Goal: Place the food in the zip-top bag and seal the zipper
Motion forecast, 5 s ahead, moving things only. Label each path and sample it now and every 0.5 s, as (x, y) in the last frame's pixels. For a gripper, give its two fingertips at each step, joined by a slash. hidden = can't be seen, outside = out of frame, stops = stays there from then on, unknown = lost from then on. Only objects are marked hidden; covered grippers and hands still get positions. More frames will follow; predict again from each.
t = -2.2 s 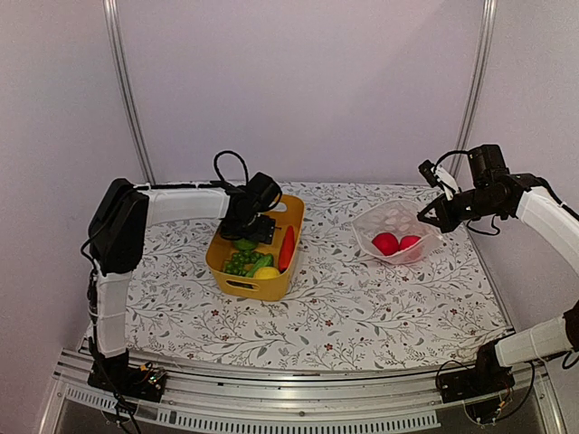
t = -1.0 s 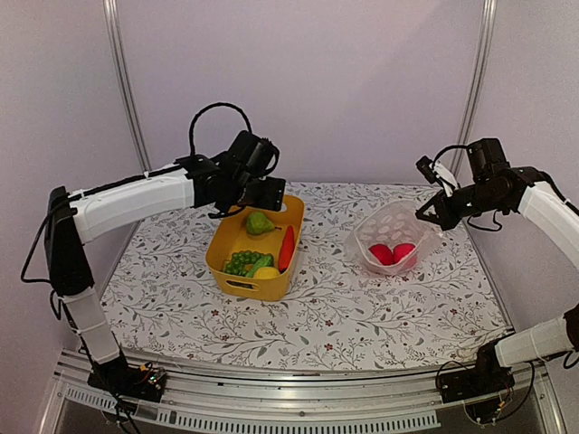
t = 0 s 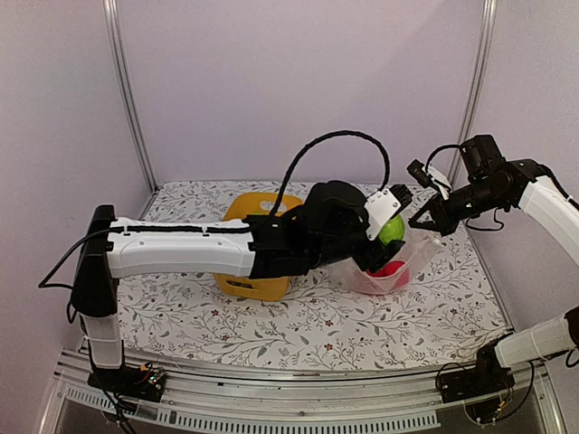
green apple: (389, 229) (374, 244) (359, 259) (352, 265) (354, 262) (355, 259) (352, 264) (353, 267) (359, 261) (368, 251) (374, 245)
clear zip-top bag: (385, 258) (386, 256) (387, 253) (388, 250) (389, 245) (390, 240) (389, 243) (390, 245) (391, 241) (394, 235) (396, 232)
red apple: (377, 270) (377, 270) (376, 270) (377, 269) (379, 268) (382, 266) (381, 269) (383, 271) (386, 267) (392, 259) (396, 254)
red round fruit: (396, 273) (398, 272) (400, 272) (402, 271) (405, 269) (408, 268) (407, 271) (408, 275) (411, 271) (416, 265) (419, 261)
robot's left gripper: (379, 215)/(401, 244) (360, 203)/(389, 237) (345, 194)/(375, 222) (348, 215)/(366, 231) (366, 222)/(366, 222) (363, 218)/(363, 218) (354, 190)/(372, 204) (287, 184)/(312, 198) (248, 199)/(274, 209) (240, 216)/(266, 223) (244, 235)/(269, 242)
robot's right gripper: (410, 224)/(410, 224) (410, 225)/(410, 225) (410, 225)/(410, 224) (410, 225)/(410, 224) (413, 209)/(414, 209) (411, 210)/(411, 210) (414, 215)/(414, 215) (410, 217)/(413, 214) (408, 211)/(408, 211) (417, 188)/(417, 188) (413, 210)/(413, 210)

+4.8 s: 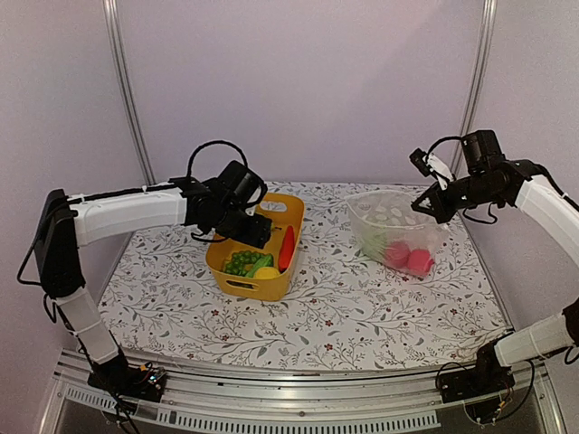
green apple: (375, 244) (373, 248) (371, 252) (370, 255) stops
green pear: hidden hidden hidden (259, 225) (264, 226) (269, 226) (272, 228) (272, 230) (267, 239) (271, 241) (272, 240)
red apple: (396, 254) (396, 255) (396, 256) (396, 258) (395, 261) (395, 264) stops
robot's left gripper: (244, 231)/(268, 238) (247, 224)/(273, 233) (255, 203)/(278, 216) (253, 216)/(271, 232) (249, 229)/(269, 244) (257, 226)/(276, 238) (257, 208)/(277, 221) (270, 210)/(287, 221) (264, 226)/(281, 238) (257, 235)/(275, 248) (261, 233)/(280, 245)
robot's right gripper: (413, 207)/(413, 207) (411, 219)/(411, 219) (420, 208)/(420, 208) (420, 205)/(420, 205) (419, 205)/(419, 205) (420, 209)/(420, 209) (420, 209)/(420, 209) (419, 212)/(419, 212) (419, 213)/(419, 213) stops

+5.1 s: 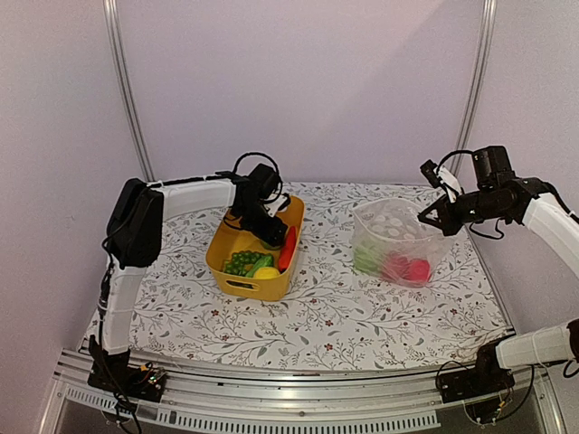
green apple: (368, 257) (368, 257) (368, 257) (367, 256) (368, 256) (371, 260) (373, 262) (375, 261) (367, 273) (371, 268) (373, 249)
green pear: (272, 240) (271, 238) (259, 236) (293, 180) (385, 176) (398, 216) (401, 227) (396, 226) (390, 262) (387, 265) (381, 248)
red apple: (395, 267) (395, 267) (395, 267) (395, 263) (394, 263) (400, 266) (401, 268) (401, 272) (399, 277) (401, 265) (399, 256)
robot's left gripper: (262, 233)/(282, 244) (261, 237)/(281, 243) (249, 234)/(269, 241) (276, 180)/(298, 189) (379, 178)/(397, 193) (392, 215)/(407, 225) (392, 230)/(408, 235) (386, 227)/(406, 228) (380, 195)/(409, 205) (275, 193)/(310, 208) (259, 223)/(287, 228)
robot's right gripper: (420, 217)/(420, 217) (419, 218)/(419, 218) (419, 218)/(419, 218) (418, 200)/(418, 200) (417, 203)/(417, 203) (419, 206)/(419, 206) (422, 205)/(422, 205) (420, 209)/(420, 209) (419, 211)/(419, 211) (422, 198)/(422, 198) (411, 192)/(411, 192)

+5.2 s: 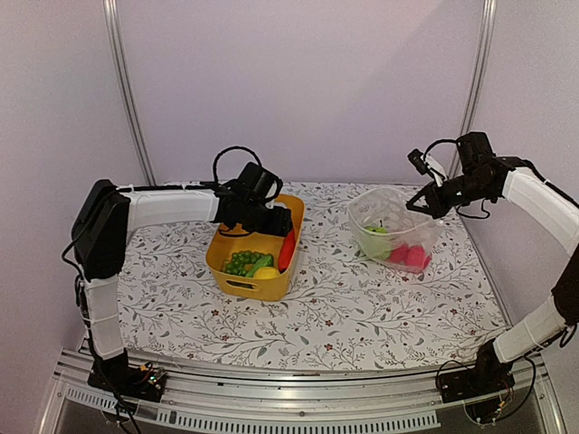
green apple: (374, 242) (370, 241) (371, 240) (370, 243) (359, 260) (349, 284) (346, 286) (348, 286) (353, 284) (357, 281) (350, 273)
green pear: (379, 242) (377, 245) (378, 245) (377, 247) (368, 265) (365, 282) (362, 281) (367, 279) (373, 276) (377, 274) (371, 271)
orange carrot with green leaves: (287, 250) (287, 250) (281, 247) (278, 232) (302, 173) (365, 199) (388, 208) (389, 236) (389, 250) (391, 248) (390, 244)
clear zip-top bag: (394, 228) (392, 236) (393, 234) (393, 234) (385, 249) (382, 266) (382, 268) (386, 266) (390, 261) (393, 257) (389, 251)
red apple: (398, 252) (395, 250) (396, 252) (396, 255) (387, 268) (380, 281) (379, 279) (382, 274) hidden hidden hidden
red round fruit: (417, 259) (417, 260) (417, 259) (417, 260) (411, 272) (405, 279) (403, 279) (403, 272) (408, 266) (413, 265) (406, 266)
yellow lemon: (267, 276) (267, 276) (263, 274) (257, 272) (245, 269) (244, 269) hidden hidden hidden (244, 269) (244, 269)
robot's left gripper: (268, 225)/(290, 228) (278, 240)/(293, 240) (281, 249)/(294, 248) (272, 210)/(281, 210) (308, 145)/(318, 149) (386, 170)/(393, 178) (395, 187)/(402, 196) (388, 202)/(409, 227) (361, 160)/(390, 175) (367, 225)/(391, 235) (371, 235)/(371, 235)
robot's right gripper: (408, 206)/(408, 206) (408, 217)/(408, 217) (407, 217)/(407, 217) (412, 209)/(412, 209) (400, 222)/(400, 222) (394, 224)/(394, 224) (394, 224)/(394, 224) (398, 220)/(398, 220) (401, 214)/(401, 214) (404, 211)/(404, 211) (410, 210)/(413, 207)

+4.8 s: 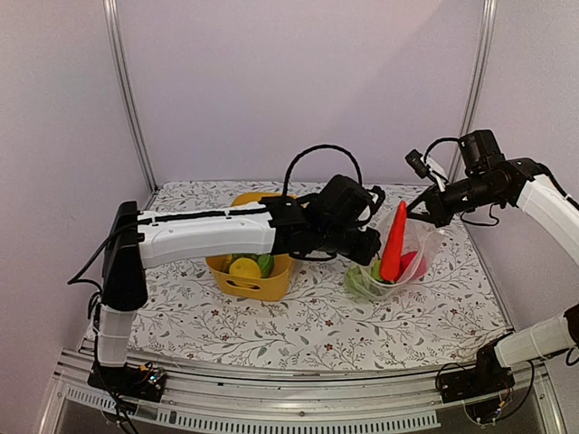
green apple: (358, 280) (338, 261) (358, 257) (352, 263) (355, 261) (350, 266) (343, 284) (344, 282) (344, 283) (346, 273) (348, 275)
green pear: (378, 274) (359, 266) (368, 262) (372, 266) (375, 265) (372, 268) (371, 282) (371, 281) (369, 279) (364, 270) (371, 272)
orange carrot with green leaves: (392, 249) (387, 236) (391, 258) (399, 261) (405, 258) (402, 256) (398, 265) (396, 266) (394, 263) (385, 251) (395, 242)
clear zip-top bag: (394, 257) (382, 242) (385, 247) (386, 251) (388, 250) (385, 252) (380, 266) (381, 265) (382, 264) (383, 257) (384, 257)
red round fruit: (413, 265) (395, 267) (405, 270) (406, 271) (408, 267) (404, 261) hidden hidden (401, 272) (401, 267) (402, 265)
robot's left gripper: (371, 244)/(378, 247) (367, 217)/(367, 217) (367, 224)/(367, 224) (374, 227)/(375, 227) (374, 223)/(377, 224) (367, 216)/(381, 225) (411, 232)/(420, 239) (409, 236)/(419, 242) (409, 238)/(411, 239) (389, 220)/(391, 221) (390, 208)/(392, 208)
robot's right gripper: (405, 213)/(405, 213) (416, 204)/(424, 195) (420, 205)/(427, 194) (413, 239)/(419, 229) (408, 229)/(411, 225) (400, 221)/(400, 221) (395, 225)/(395, 225) (394, 226)/(394, 226) (396, 223)/(396, 223) (397, 220)/(397, 220) (399, 218)/(399, 218)

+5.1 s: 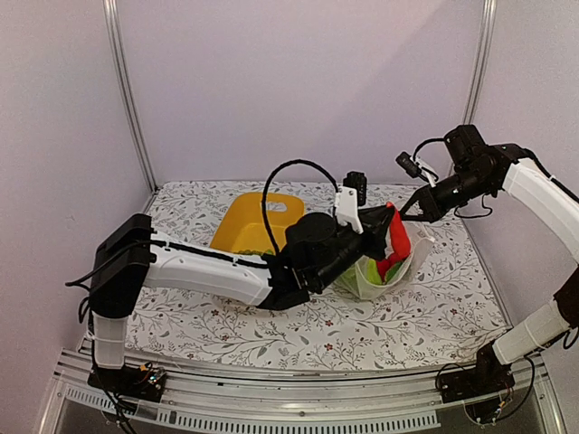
green apple: (348, 276) hidden (346, 269) (364, 261) (357, 255) (350, 247) (359, 238) (357, 241) (356, 243) stops
green pear: (372, 272) hidden (372, 269) (374, 268) (371, 259) (368, 249) (374, 245) (371, 249) (370, 252) stops
orange carrot with green leaves: (397, 241) (394, 270) (388, 275) (384, 278) (384, 268) (386, 257) (374, 256) (375, 262) (377, 266) stops
clear zip-top bag: (385, 258) (390, 249) (387, 252) (391, 253) (390, 242) (388, 231) (382, 234) (380, 238) (381, 241) stops
red apple: (385, 266) (391, 259) (380, 262) (384, 260) (385, 256) (387, 252) (387, 253) (384, 250) stops
red round fruit: (402, 265) (413, 259) (401, 259) (407, 262) (405, 264) (403, 263) (405, 261) stops
robot's left gripper: (390, 210)/(391, 210) (364, 221)/(393, 232) (348, 238)/(369, 242) (358, 266)/(358, 266) (357, 220)/(357, 220) (352, 205)/(364, 207) (289, 199)/(317, 207) (237, 247)/(267, 254) (235, 266)/(262, 272) (235, 267)/(258, 274) (236, 242)/(259, 248)
robot's right gripper: (400, 217)/(400, 217) (402, 214)/(402, 214) (402, 213)/(402, 213) (402, 226)/(403, 225) (414, 215)/(414, 215) (411, 204)/(411, 204) (400, 212)/(400, 212) (399, 215)/(399, 215) (399, 221)/(399, 221) stops

